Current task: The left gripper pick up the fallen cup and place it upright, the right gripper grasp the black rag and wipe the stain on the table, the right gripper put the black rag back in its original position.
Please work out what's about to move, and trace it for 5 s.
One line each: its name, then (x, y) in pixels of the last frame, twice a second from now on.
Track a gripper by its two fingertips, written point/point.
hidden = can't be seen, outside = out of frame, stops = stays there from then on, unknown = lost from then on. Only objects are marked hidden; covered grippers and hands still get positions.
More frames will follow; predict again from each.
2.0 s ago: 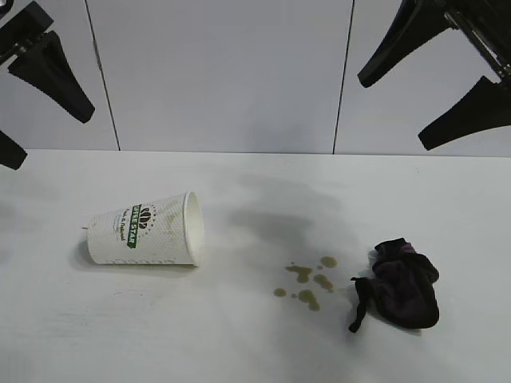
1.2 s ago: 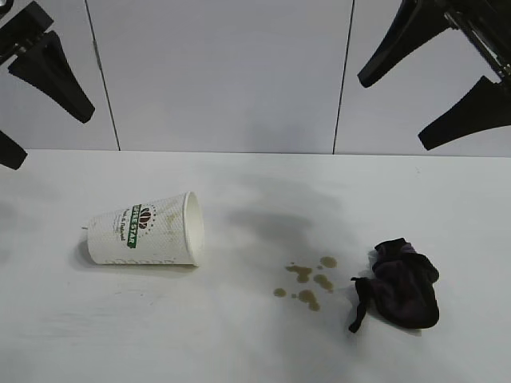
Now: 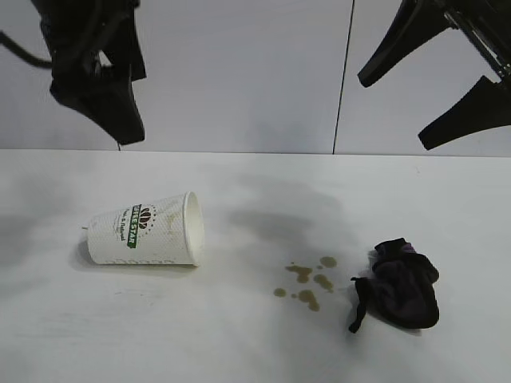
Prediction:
white paper cup: (146, 231) (146, 231) (146, 231) (148, 230) (163, 211) (160, 137) (138, 120) (130, 194) (130, 204) (129, 208) (121, 212)
robot's left gripper: (135, 99)/(125, 139) (169, 184)/(158, 226) (180, 209)/(170, 250) (188, 214)/(180, 252) (194, 209)/(190, 241) (182, 104)/(194, 128) (130, 69)/(141, 82) (133, 173)/(140, 193) (138, 173)/(143, 198) (135, 178)/(142, 203) (131, 188)/(137, 214)

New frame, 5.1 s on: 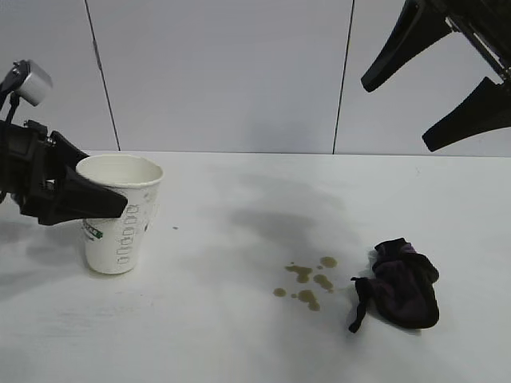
white paper cup: (118, 213) (88, 215) (81, 224) (75, 228) stops
robot's left gripper: (123, 191)/(128, 216) (85, 192)/(86, 217) (77, 206)/(78, 230) (71, 221)/(69, 249) (20, 256)/(14, 286) outside outside stops
robot's right gripper: (379, 102)/(417, 138) (378, 100)/(417, 134) (378, 99)/(417, 134) (378, 98)/(416, 132) (378, 97)/(416, 131) (378, 97)/(416, 131) (379, 98)/(417, 131) (380, 100)/(419, 133) (381, 100)/(419, 133) (396, 118)/(437, 146) (416, 145)/(457, 164)

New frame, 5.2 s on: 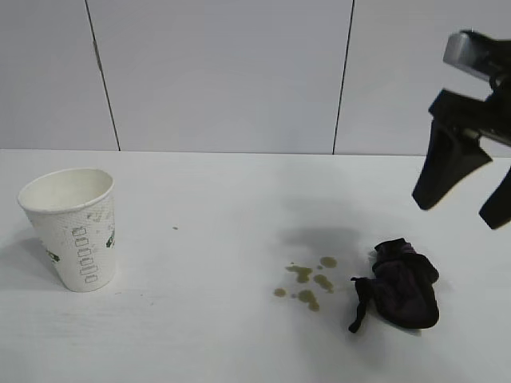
black rag: (400, 286) (400, 286) (379, 277) (315, 249) (258, 258) (282, 309) (379, 288) (276, 283) (309, 256) (342, 267) (265, 284)
robot's right gripper: (435, 210)/(476, 221) (409, 261)/(449, 256) (407, 293)/(421, 292) (362, 211)/(367, 211) (257, 234)/(262, 233) (279, 301)/(283, 299) (403, 285)/(408, 283) (288, 271)/(292, 270) (307, 247)/(311, 246) (382, 259)/(386, 259) (259, 266)/(263, 265)

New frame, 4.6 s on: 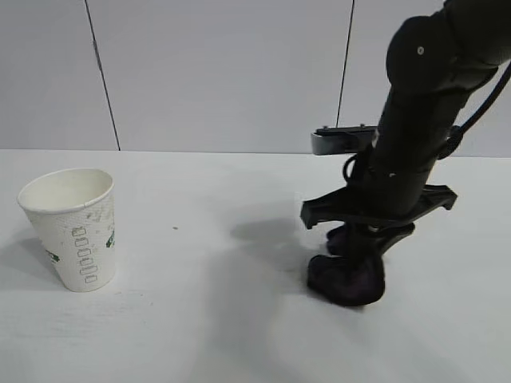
black rag: (347, 271) (251, 286) (324, 267) (349, 270) (326, 265) (324, 278) stops
robot's right gripper: (362, 264)/(367, 263) (258, 268)/(263, 267) (332, 261)/(336, 260) (339, 267)/(343, 266) (322, 247)/(336, 244) (327, 249)/(363, 243) (491, 192)/outside outside stops

